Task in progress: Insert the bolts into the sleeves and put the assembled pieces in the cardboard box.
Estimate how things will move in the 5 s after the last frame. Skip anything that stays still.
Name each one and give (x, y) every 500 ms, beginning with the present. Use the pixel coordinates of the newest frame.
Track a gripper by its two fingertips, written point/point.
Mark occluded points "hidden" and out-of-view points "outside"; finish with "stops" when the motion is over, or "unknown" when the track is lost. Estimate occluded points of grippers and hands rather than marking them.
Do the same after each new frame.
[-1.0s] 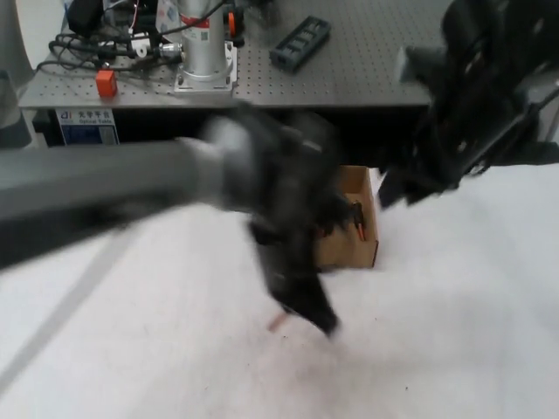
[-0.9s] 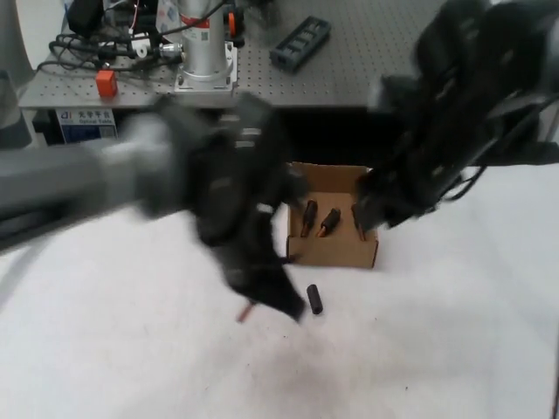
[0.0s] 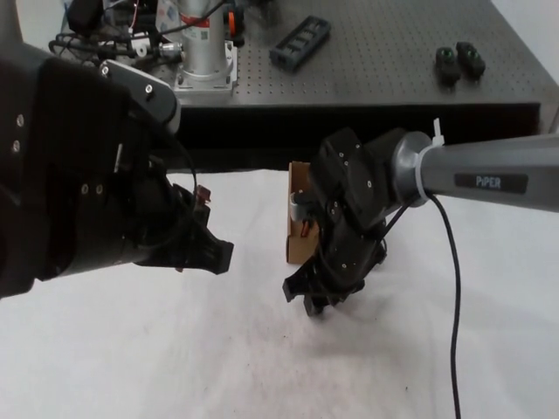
copper bolt: (191, 230) (223, 206) (255, 182) (272, 173) (277, 174) (282, 175) (281, 175) (284, 180) (290, 186) (327, 138) (329, 197)
black sleeve: (314, 299) (332, 300) (350, 301) (340, 295) (311, 284) (287, 272) (287, 256) (287, 251) (291, 214) (327, 130) (329, 189)
left gripper: (201, 217)/(189, 214) (234, 194)/(225, 186) (267, 170)/(261, 159) (283, 161)/(279, 148) (288, 161)/(284, 148) (292, 160)/(288, 147) (291, 160)/(287, 147) (294, 165)/(290, 152) (296, 170)/(293, 156) (290, 182)/(286, 159) (181, 283)/(178, 237)
right gripper: (311, 312)/(323, 306) (328, 312)/(336, 302) (346, 312)/(349, 299) (336, 306)/(337, 292) (307, 298)/(307, 283) (284, 288)/(284, 273) (283, 273)/(284, 258) (282, 266)/(283, 251) (284, 231)/(286, 217) (320, 146)/(324, 133) (326, 193)/(336, 190)

